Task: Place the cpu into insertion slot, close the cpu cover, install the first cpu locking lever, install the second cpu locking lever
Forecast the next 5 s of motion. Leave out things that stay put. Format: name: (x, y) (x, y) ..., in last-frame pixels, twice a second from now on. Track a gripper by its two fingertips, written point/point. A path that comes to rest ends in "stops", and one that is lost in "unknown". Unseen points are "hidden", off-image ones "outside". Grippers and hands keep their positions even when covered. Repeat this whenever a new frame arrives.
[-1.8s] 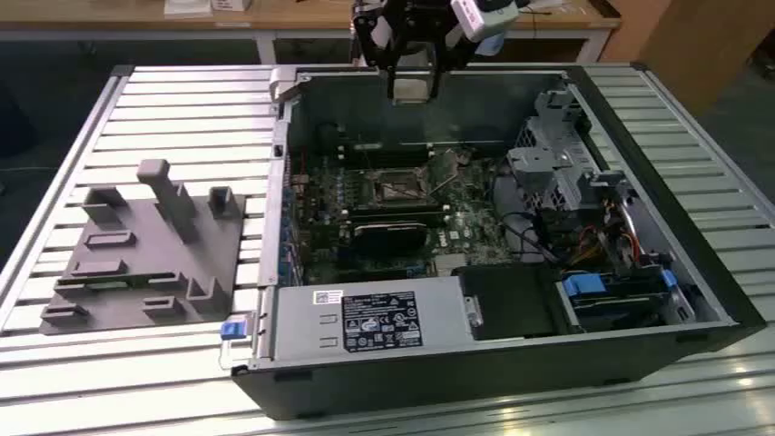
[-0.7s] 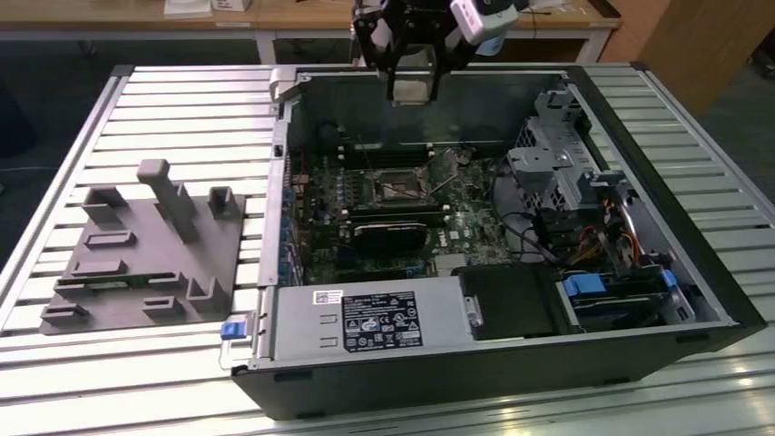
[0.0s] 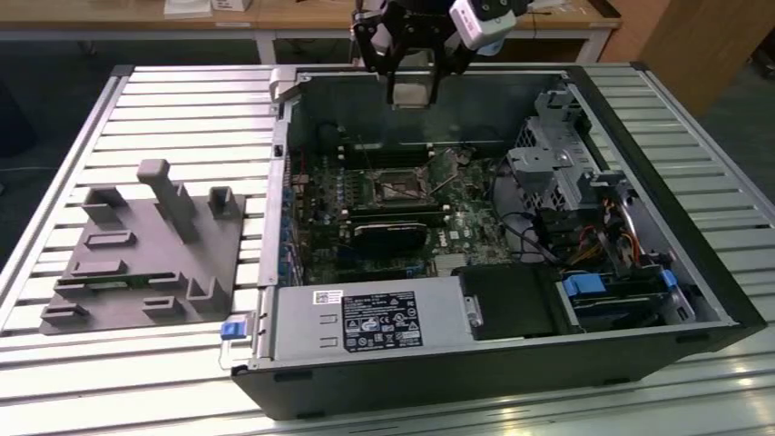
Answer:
silver cpu chip: (412, 96) (411, 98) (411, 100) (410, 103) (409, 105) (409, 108) (409, 110) (409, 111) stops
gripper: (428, 112)/(393, 112) (428, 114)/(393, 114) (427, 116)/(393, 116) (427, 118)/(393, 118) (427, 120)/(393, 120) (426, 122)/(393, 122) (426, 123)/(393, 124) (426, 125)/(393, 125) stops

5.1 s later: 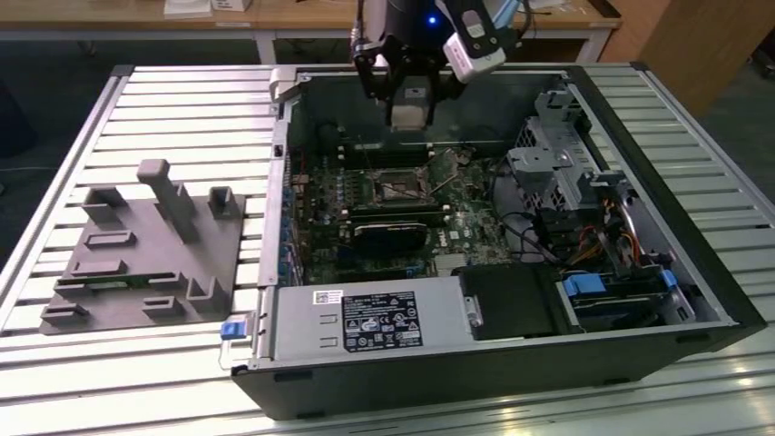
silver cpu chip: (408, 117) (408, 121) (407, 125) (407, 129) (406, 132) (406, 135) (406, 138) (405, 141) (404, 144) stops
gripper: (425, 131)/(392, 132) (424, 134)/(392, 135) (424, 138)/(392, 139) (423, 141)/(391, 142) (423, 144)/(391, 145) (422, 147)/(391, 147) (422, 149)/(391, 150) (422, 152)/(391, 153) (421, 154)/(390, 155) stops

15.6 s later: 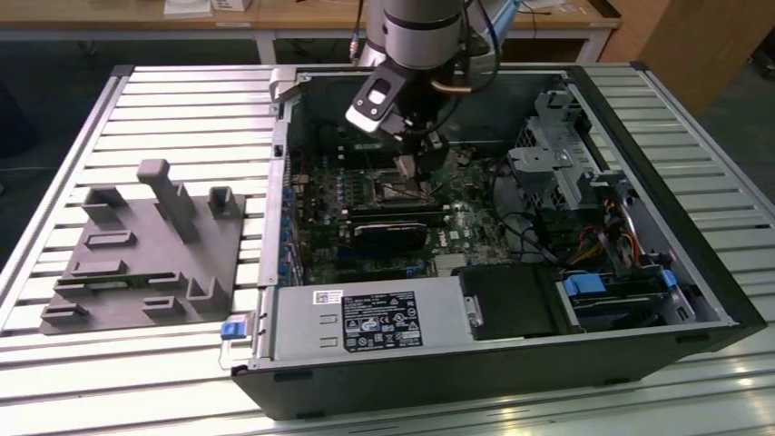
silver cpu chip: (407, 167) (407, 168) (406, 169) (405, 171) (405, 172) (403, 173) (401, 175) (400, 177) (398, 179) stops
gripper: (422, 186)/(412, 164) (421, 188)/(413, 165) (420, 190)/(414, 167) (418, 192)/(413, 169) (416, 191)/(411, 169) (414, 191)/(409, 169) (411, 193)/(406, 171) (408, 194)/(403, 172) (407, 196)/(402, 174) stops

